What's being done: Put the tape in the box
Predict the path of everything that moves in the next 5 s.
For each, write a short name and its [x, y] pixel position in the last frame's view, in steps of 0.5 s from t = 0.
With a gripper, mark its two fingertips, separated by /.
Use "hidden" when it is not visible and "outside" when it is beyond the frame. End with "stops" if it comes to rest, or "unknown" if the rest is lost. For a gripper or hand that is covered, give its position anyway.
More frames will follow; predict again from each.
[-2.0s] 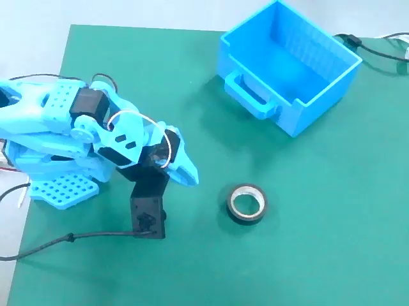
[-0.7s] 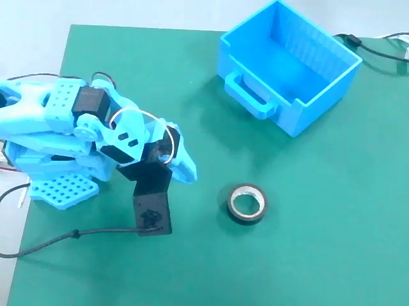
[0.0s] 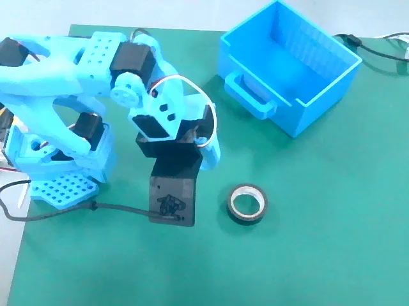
black tape roll: [247, 204] [247, 204] [247, 204] [247, 204] [244, 202] [241, 201] [248, 186] [269, 152] [291, 118] [299, 73] [291, 38]
gripper: [210, 169]/[211, 169] [209, 176]/[228, 179] [218, 185]/[241, 189] [223, 193]/[245, 197] [220, 197]/[241, 200] [221, 197]/[234, 200] [220, 198]/[222, 198] [231, 189]/[233, 189] [261, 156]/[263, 155] [282, 77]/[284, 76] [278, 50]/[280, 49]

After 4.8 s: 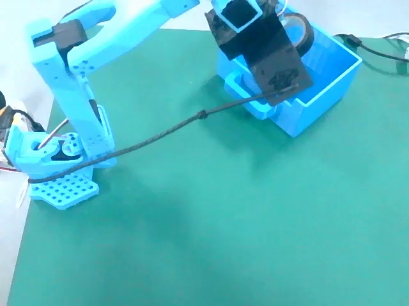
black tape roll: [292, 36] [289, 42] [285, 48] [284, 55] [286, 65] [288, 75] stops
gripper: [276, 48]/[278, 47] [280, 56]/[282, 55] [275, 62]/[276, 61] [281, 54]/[282, 53] [280, 52]/[284, 49] [281, 53]/[302, 36] [285, 60]/[307, 44] [290, 73]/[318, 58] [246, 102]/[275, 90] [209, 147]/[232, 139] [197, 167]/[213, 161]

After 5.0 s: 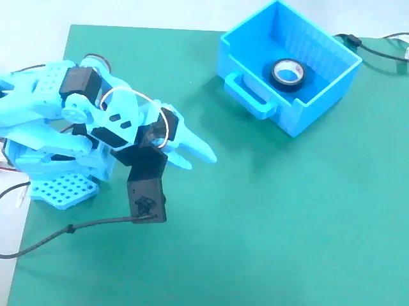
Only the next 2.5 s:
gripper: [197, 167]/[213, 161] [191, 175]/[193, 175] [192, 180]/[192, 180] stops

